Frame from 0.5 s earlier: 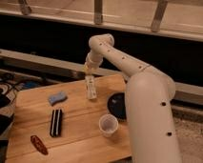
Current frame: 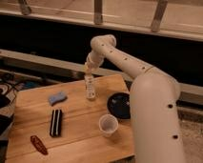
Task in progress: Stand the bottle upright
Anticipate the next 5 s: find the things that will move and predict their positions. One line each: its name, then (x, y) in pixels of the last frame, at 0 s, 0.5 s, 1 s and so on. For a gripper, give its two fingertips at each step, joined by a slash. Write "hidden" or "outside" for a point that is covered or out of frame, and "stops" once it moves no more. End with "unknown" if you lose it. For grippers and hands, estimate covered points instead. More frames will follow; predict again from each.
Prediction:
clear plastic bottle with white label: (90, 86) (89, 86) (89, 86) (88, 85) (87, 83) (85, 81) (84, 80) (84, 79) (83, 78) stops
robot's right gripper: (86, 71)/(87, 71) (86, 72)/(87, 71) (85, 72)/(86, 72) (84, 71)/(85, 70) (83, 69)/(84, 69) (81, 68)/(82, 68) (81, 67)/(82, 66) (78, 63)/(79, 63) (78, 64)/(80, 63) (74, 68)/(83, 63) (74, 70)/(84, 65)

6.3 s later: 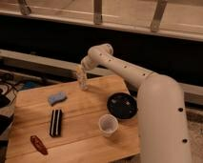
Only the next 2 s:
robot's right gripper: (76, 72)/(81, 69) (74, 73)/(83, 68) (72, 74)/(85, 67) (72, 75)/(87, 68) (75, 73)/(91, 66)

